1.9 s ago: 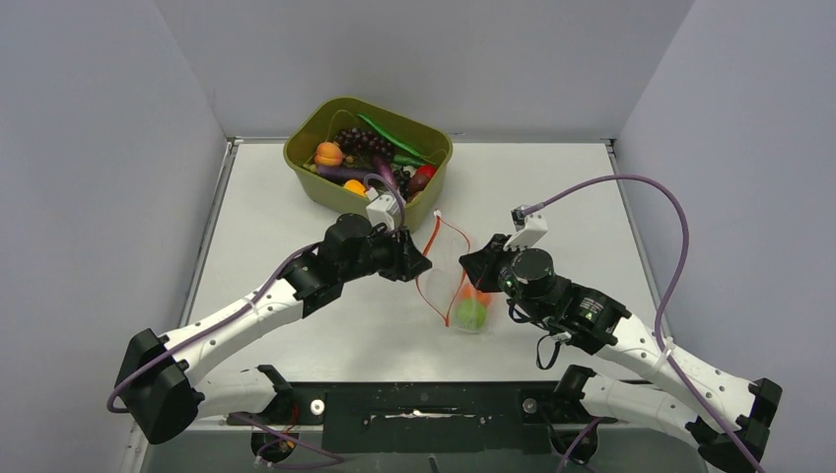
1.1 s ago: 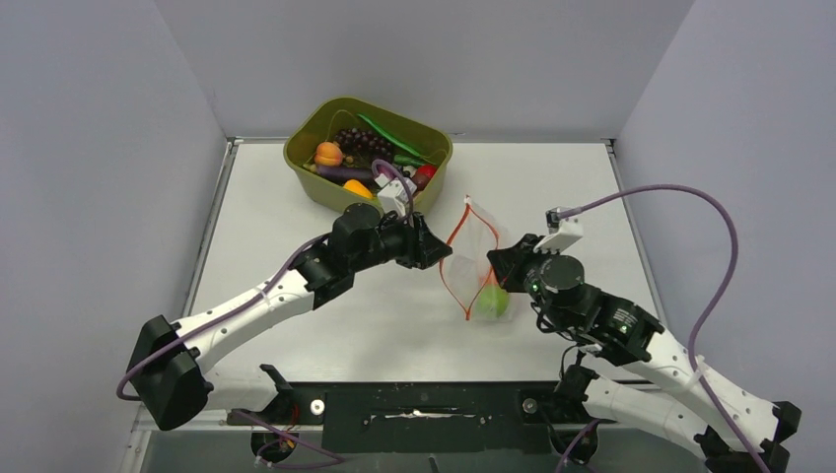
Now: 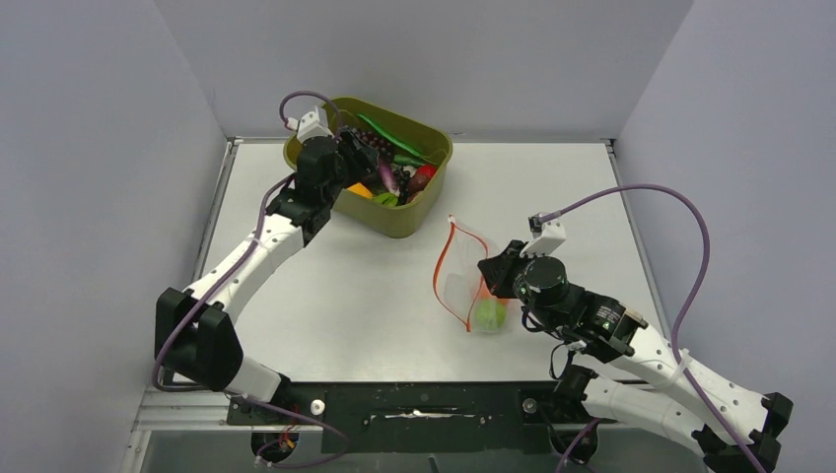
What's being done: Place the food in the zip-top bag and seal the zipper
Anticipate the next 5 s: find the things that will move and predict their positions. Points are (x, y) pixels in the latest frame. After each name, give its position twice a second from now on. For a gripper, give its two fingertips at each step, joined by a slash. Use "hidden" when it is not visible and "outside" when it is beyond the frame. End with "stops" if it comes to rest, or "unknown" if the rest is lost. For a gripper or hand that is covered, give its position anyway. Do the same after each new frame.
clear zip-top bag with orange zipper: (470, 278) (474, 278) (480, 279) stops
olive green food bin: (368, 163) (368, 163) (368, 163) (368, 165) (366, 172) (363, 182) stops
dark red grape bunch: (364, 142) (364, 142) (364, 142) (365, 144) (367, 149) (368, 156) stops
robot's left gripper: (358, 161)/(374, 152) (385, 176)/(401, 168) (388, 188)/(406, 182) (378, 194)/(399, 190) (364, 205)/(386, 203) (349, 218)/(372, 217) (344, 192)/(364, 188) (356, 163)/(376, 155) (357, 164)/(374, 157) (366, 157)/(374, 154) (375, 154)/(375, 154)
robot's right gripper: (482, 263)/(482, 263) (492, 263)/(492, 263) (504, 265)/(504, 265) (504, 266)/(504, 266) (504, 266)/(504, 266) stops

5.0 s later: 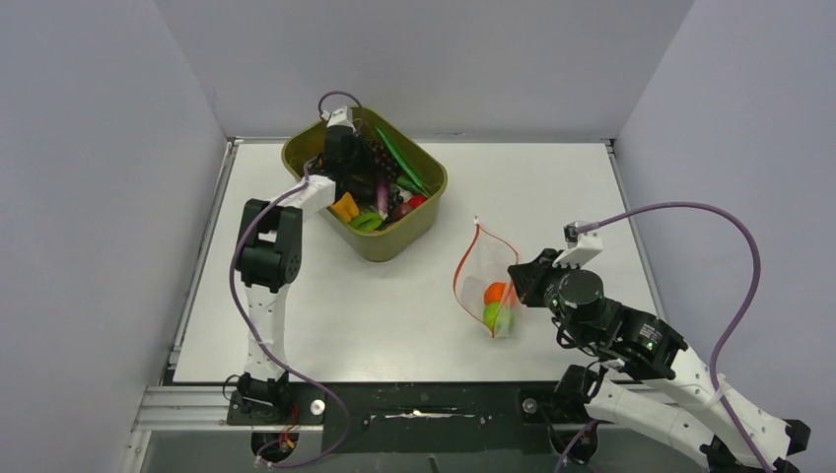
clear zip-top bag with orange zipper: (486, 280) (483, 281) (483, 281) (481, 281) (481, 281) (480, 280) (475, 274) (463, 266) (451, 259) (441, 259) (438, 255)
dark red grape bunch: (372, 155) (372, 155) (372, 155) (372, 155) (371, 148) (367, 141) (363, 145) (391, 170) (410, 184) (428, 205) (437, 225)
round green fruit: (498, 316) (492, 320) (492, 319) (492, 320) (491, 320) (490, 319) (484, 313) (473, 308) (458, 299) (453, 299) (446, 293)
small bright orange fruit: (499, 295) (493, 300) (494, 299) (494, 300) (494, 301) (492, 300) (487, 294) (477, 289) (462, 281) (459, 282) (451, 276)
robot's left gripper: (374, 153)/(374, 153) (367, 155)/(378, 152) (372, 159)/(381, 156) (376, 159)/(378, 158) (370, 143)/(372, 143) (358, 127)/(360, 127) (355, 131)/(357, 130) (387, 141)/(388, 141) (400, 167)/(400, 167) (412, 183)/(412, 183) (424, 207)/(424, 207)
robot's right gripper: (510, 267)/(510, 267) (507, 269)/(507, 269) (508, 269)/(508, 269) (505, 267)/(505, 267) (504, 267)/(504, 267) (503, 268)/(503, 268) (501, 263)/(501, 263) (488, 256)/(488, 256) (475, 245)/(475, 245) (463, 240)/(463, 240) (461, 237)/(461, 237)

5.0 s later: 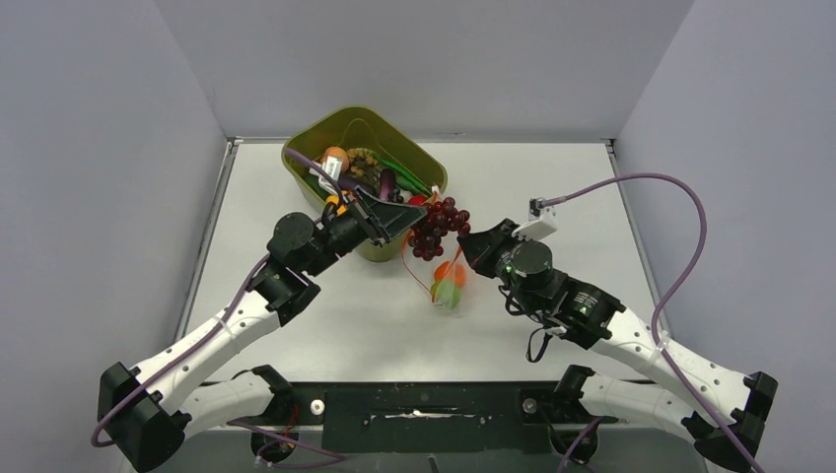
clear zip-top bag with orange zipper: (438, 255) (439, 253) (440, 253) (443, 258) (449, 275) (454, 281) (457, 279) (460, 278) (464, 276) (470, 287) (472, 289)
dark red grape bunch: (438, 226) (432, 237) (430, 245) (437, 253) (443, 271) (448, 278) (453, 277) (458, 276) (462, 274) (468, 285) (469, 286)
round green fruit: (445, 293) (447, 292) (448, 292) (450, 295) (467, 310) (475, 317) (475, 318) (476, 319) (477, 320) (479, 330) (479, 332)
small bright orange fruit: (451, 276) (455, 276) (457, 276) (461, 279) (475, 288) (482, 292) (483, 292) (484, 292) (486, 293) (494, 306) (495, 309)
robot's left gripper: (424, 208)/(425, 208) (423, 219)/(423, 219) (420, 229)/(421, 229) (429, 239)/(436, 239) (407, 222)/(422, 225) (406, 256)/(419, 259) (408, 282)/(410, 282) (428, 256)/(428, 256) (434, 258)/(436, 258) (413, 243)/(432, 248) (368, 191)/(393, 195)
robot's right gripper: (461, 237)/(461, 237) (463, 236)/(463, 236) (461, 235)/(461, 235) (457, 237)/(457, 237) (463, 247)/(463, 247) (464, 247)/(464, 247) (464, 247)/(464, 247) (478, 250)/(478, 250) (487, 243)/(487, 243) (486, 251)/(486, 251) (485, 253)/(485, 253)

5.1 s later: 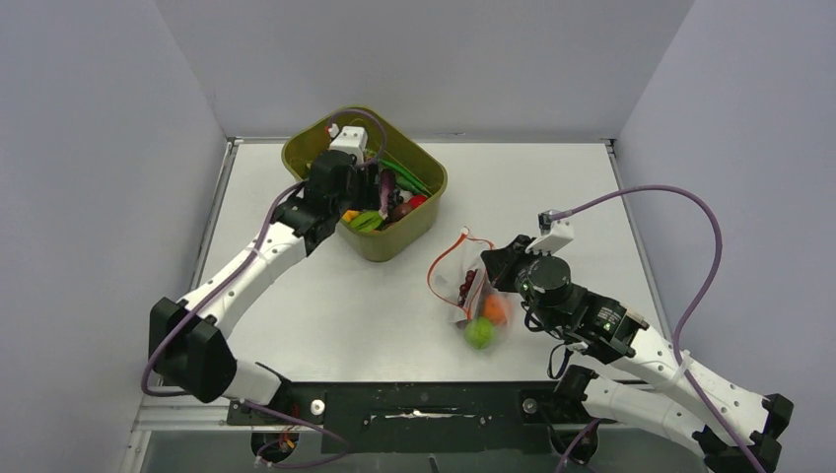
orange peach: hidden hidden hidden hidden hidden hidden hidden hidden hidden (354, 145) (375, 173)
robot's left gripper: (355, 186)/(377, 188) (335, 158)/(361, 161) (321, 145)/(348, 153) (325, 157)/(352, 168) (321, 155)/(347, 167) (323, 152)/(348, 163) (326, 157)/(348, 166) (327, 157)/(349, 166) (322, 145)/(347, 152) (336, 148)/(362, 152) (362, 185)/(384, 187)

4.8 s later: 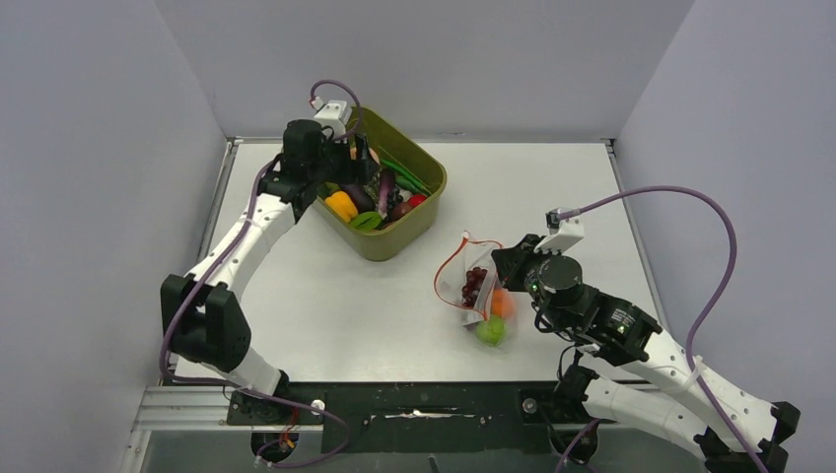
orange peach: (362, 157) (389, 191) (417, 225) (440, 253) (449, 262) (458, 272) (462, 276) (462, 278) (454, 288) (450, 292) (447, 292)
robot's left gripper: (352, 164)/(376, 167) (374, 200)/(392, 205) (412, 233)/(425, 245) (434, 257)/(450, 269) (437, 256)/(455, 268) (451, 272)/(467, 284) (457, 278)/(474, 293) (450, 270)/(474, 287) (437, 265)/(464, 282) (422, 271)/(436, 277) (425, 279)/(435, 283)
robot's right gripper: (496, 251)/(496, 251) (491, 252)/(491, 252) (484, 249)/(484, 249) (481, 248)/(481, 248) stops

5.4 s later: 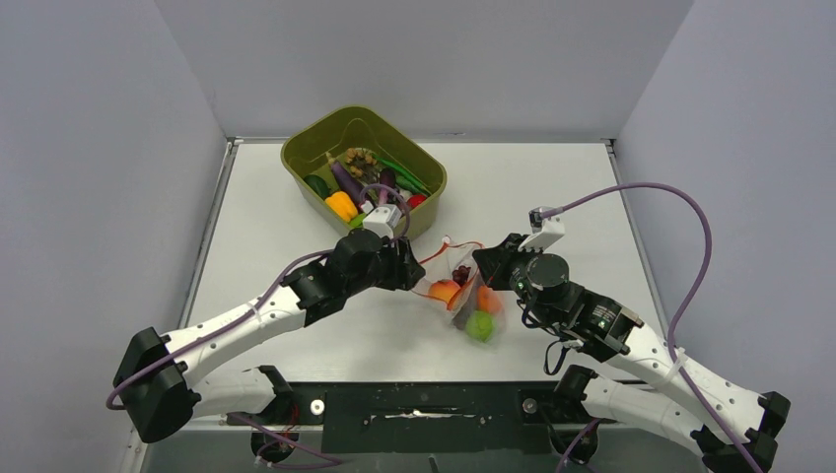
orange peach: (445, 293) (450, 295) (454, 298) (456, 299) (457, 301) (457, 301) (457, 301) (458, 301) (460, 301) stops
round green fruit: (479, 325) (481, 326) (480, 328) (484, 327) (488, 327) (489, 327) (490, 327) (491, 326) stops
robot's left gripper: (408, 268)/(422, 270) (414, 271)/(421, 273) (435, 270)/(435, 270) (439, 264)/(439, 264) (426, 265)/(441, 268) (398, 221)/(418, 226) (346, 177)/(361, 177) (325, 158)/(337, 156) (324, 161)/(338, 158) stops
robot's right gripper: (476, 252)/(476, 252) (476, 251)/(476, 251) (476, 252)/(476, 252) (485, 252)/(485, 252) (483, 252)/(483, 252) (484, 252)/(484, 252) (487, 252)/(487, 252) (490, 251)/(490, 251) (492, 252)/(492, 252) stops

